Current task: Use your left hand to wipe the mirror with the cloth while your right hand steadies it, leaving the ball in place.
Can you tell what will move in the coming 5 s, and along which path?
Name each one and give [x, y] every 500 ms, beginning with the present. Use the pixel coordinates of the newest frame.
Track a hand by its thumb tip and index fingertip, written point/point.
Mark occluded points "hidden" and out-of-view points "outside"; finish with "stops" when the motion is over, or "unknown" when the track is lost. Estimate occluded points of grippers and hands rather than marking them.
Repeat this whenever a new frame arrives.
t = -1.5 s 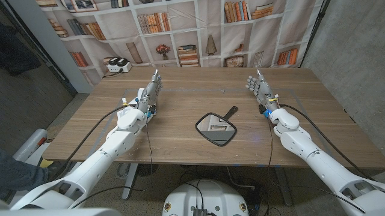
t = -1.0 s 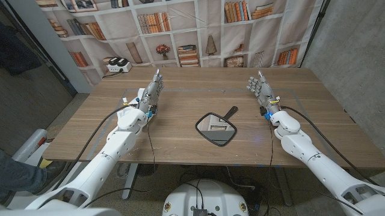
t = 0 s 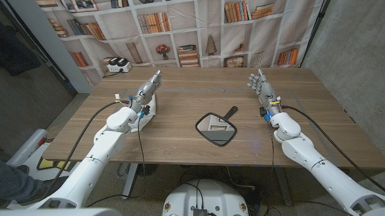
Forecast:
left robot hand: [159, 71]/[159, 75] [159, 74]/[155, 75] [158, 78]/[150, 75] [158, 82]/[147, 76] [157, 86]/[145, 77] [155, 90]/[143, 79] [153, 96]/[141, 84] [151, 104]/[139, 90] [150, 110]/[140, 98] [149, 113]/[140, 100] [148, 115]/[141, 102]
right robot hand: [259, 69]/[251, 74] [255, 68]/[247, 73] [251, 67]/[243, 71] [249, 67]/[241, 70] [249, 67]/[241, 71] [248, 68]/[240, 72] [246, 68]/[239, 72] stops

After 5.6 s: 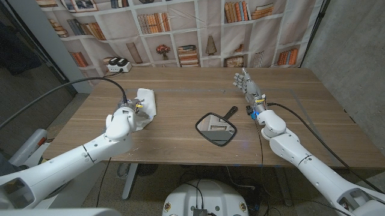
white cloth: [140, 111] [142, 110] [144, 109] [146, 109] [149, 111] [151, 112] [155, 110] [160, 107] [168, 101] [176, 96] [185, 98]
left robot hand: [148, 116]/[143, 105] [148, 115]/[145, 106] [149, 112]/[147, 106] [150, 111]/[149, 106] [153, 111]/[151, 106] [155, 112]/[153, 106] [158, 107]/[156, 100] [164, 101]/[163, 95] [171, 97]/[171, 90] [178, 92]/[179, 85] [184, 93]/[187, 86]
right robot hand: [243, 68]/[235, 74] [243, 68]/[235, 74] [242, 68]/[235, 74] [242, 68]/[235, 74] [243, 67]/[236, 73] [244, 67]/[236, 73] [244, 67]/[236, 73] [247, 68]/[238, 73] [248, 68]/[240, 73] stops

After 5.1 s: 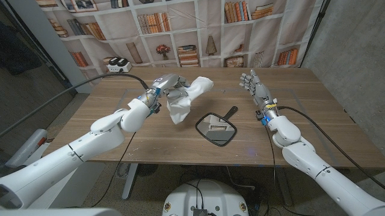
white cloth: [186, 98] [195, 101] [203, 106] [202, 113] [197, 115] [197, 115] [197, 114] [197, 114] stops
left robot hand: [185, 94]/[189, 86] [194, 98]/[198, 90] [202, 102]/[207, 94] [200, 107]/[206, 101] stops
right robot hand: [251, 70]/[242, 74] [254, 69]/[243, 73] [254, 70]/[244, 73] [246, 75]/[240, 74] [239, 83]/[236, 80] [238, 91]/[235, 84] [237, 100]/[234, 89] [236, 105]/[233, 93] [237, 106]/[232, 96] [237, 107]/[231, 99] [237, 110]/[230, 103]

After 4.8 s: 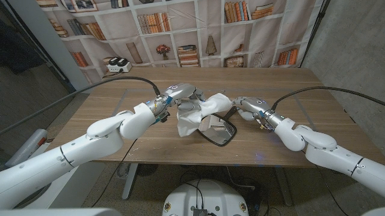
white cloth: [200, 113] [200, 114] [199, 115] [199, 114] [198, 114] [198, 115] [199, 118] [203, 121] [209, 124] stops
left robot hand: [197, 107]/[204, 100] [198, 109]/[204, 102] [197, 109]/[204, 102] [196, 109]/[203, 102] [196, 109]/[203, 102] [196, 109]/[203, 103] [199, 112]/[205, 107] [204, 117]/[210, 111] [211, 123]/[217, 117] [214, 126]/[219, 121] [210, 126]/[216, 120]
right robot hand: [238, 109]/[230, 101] [236, 113]/[229, 106] [235, 117]/[226, 112] [233, 120]/[221, 116] [232, 122]/[221, 119] [232, 121]/[221, 118] [233, 121]/[221, 118] [233, 122]/[222, 118] stops

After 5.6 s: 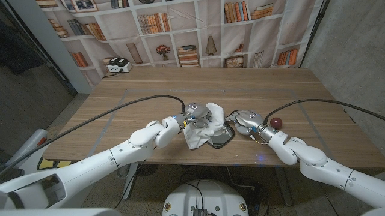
white cloth: [205, 126] [212, 126] [217, 129] [214, 131] [210, 128] [214, 125] [220, 127] [224, 133] [215, 133] [207, 127] [208, 124]
left robot hand: [206, 125]/[211, 119] [215, 125]/[221, 120] [220, 128]/[227, 123] [217, 131]/[223, 126] [212, 128]/[218, 122] [216, 124]/[222, 118] [225, 126]/[231, 120] [230, 133]/[236, 127] [217, 133]/[223, 127] [208, 126]/[214, 120] [210, 123]/[216, 116]

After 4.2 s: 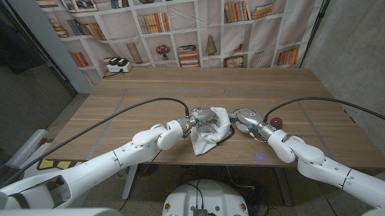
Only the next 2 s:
white cloth: [210, 130] [205, 124] [211, 123] stops
left robot hand: [212, 130]/[218, 124] [206, 124]/[211, 117] [213, 122]/[219, 116] stops

